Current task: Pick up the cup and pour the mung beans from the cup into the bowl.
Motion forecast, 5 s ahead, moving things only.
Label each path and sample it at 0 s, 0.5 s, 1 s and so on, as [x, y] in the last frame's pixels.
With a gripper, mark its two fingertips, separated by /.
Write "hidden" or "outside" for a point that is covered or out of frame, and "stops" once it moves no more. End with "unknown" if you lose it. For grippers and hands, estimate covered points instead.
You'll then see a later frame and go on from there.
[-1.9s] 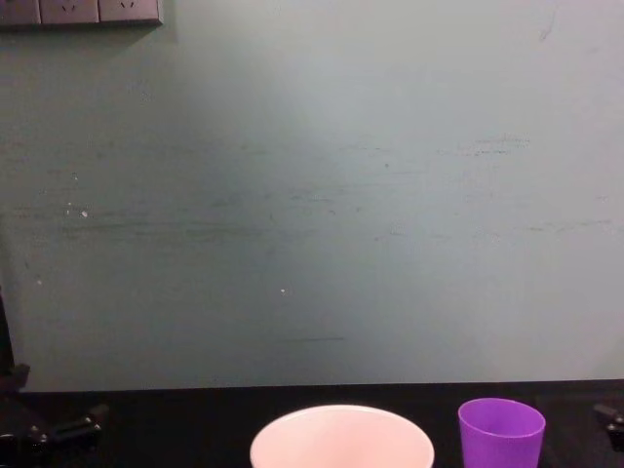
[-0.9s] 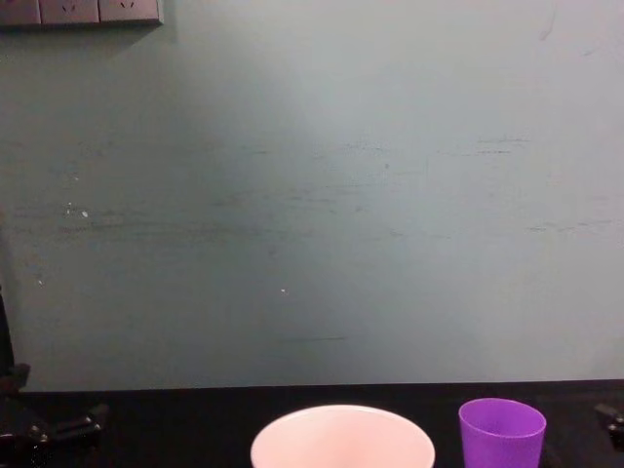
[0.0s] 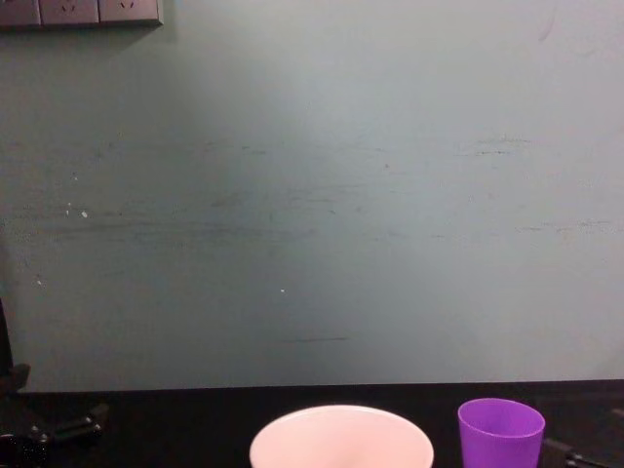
purple plastic cup: [500, 452] [500, 452] [500, 452] [500, 452] [500, 452] [500, 452] [503, 443] [512, 396] [518, 335] [517, 309] [516, 282]
right gripper: [544, 450]/[614, 419] [500, 455]/[566, 423] [474, 454]/[541, 424] [465, 451]/[531, 421] [455, 448]/[521, 418] [459, 445]/[519, 421] [465, 433]/[522, 412] [472, 380]/[534, 361] [477, 313]/[541, 298] [475, 285]/[539, 271] [474, 256]/[538, 244]

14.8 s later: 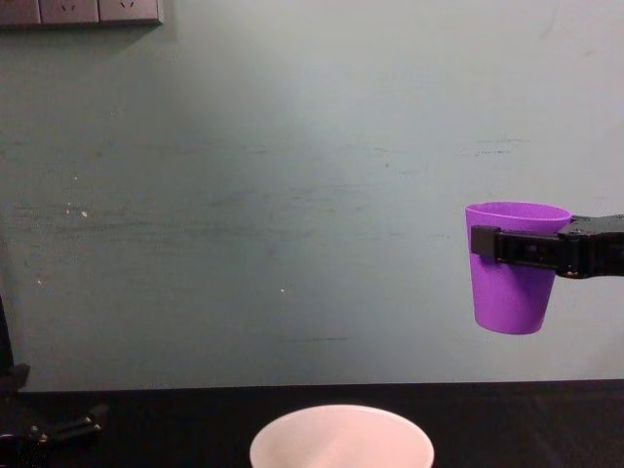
purple plastic cup: [516, 266] [514, 274] [489, 291] [448, 324] [438, 339] [435, 354] [430, 363] [427, 367] [425, 364] [423, 353] [422, 342]
right gripper: [473, 240]/[537, 228] [473, 249]/[534, 236] [450, 273]/[506, 251] [410, 329]/[454, 282] [409, 370]/[433, 298] [413, 387]/[423, 310] [411, 402]/[406, 325] [415, 409]/[391, 337] [419, 405]/[383, 338] [420, 396]/[375, 336] [421, 386]/[375, 331]

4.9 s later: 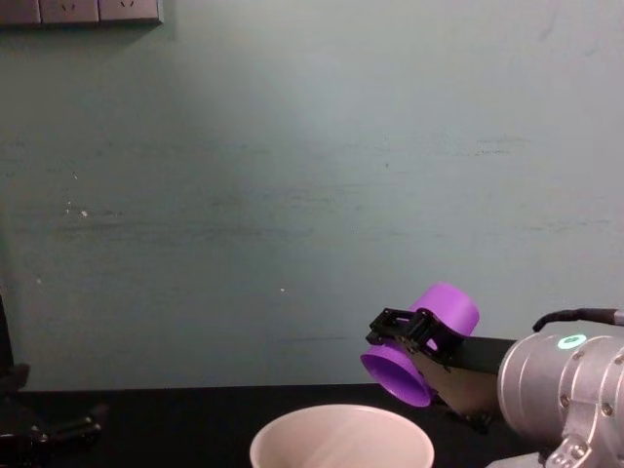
purple plastic cup: [420, 345] [430, 330] [441, 314] [481, 310] [501, 340] [517, 379] [528, 414] [531, 443] [534, 454] [528, 455] [528, 461]
right gripper: [421, 389]/[370, 338] [420, 371]/[396, 304] [419, 354]/[422, 269] [442, 330]/[483, 265] [460, 349]/[513, 297] [477, 380]/[534, 337] [488, 407]/[549, 373] [492, 430]/[556, 402] [495, 440]/[556, 413] [490, 442]/[550, 415] [489, 444]/[547, 413]

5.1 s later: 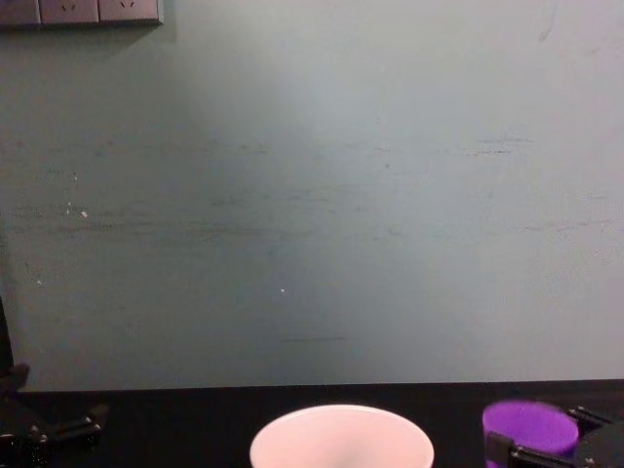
right gripper: [488, 445]/[546, 412] [487, 448]/[542, 411] [488, 424]/[546, 390] [514, 363]/[575, 336] [594, 335]/[622, 313] outside outside outside outside outside outside

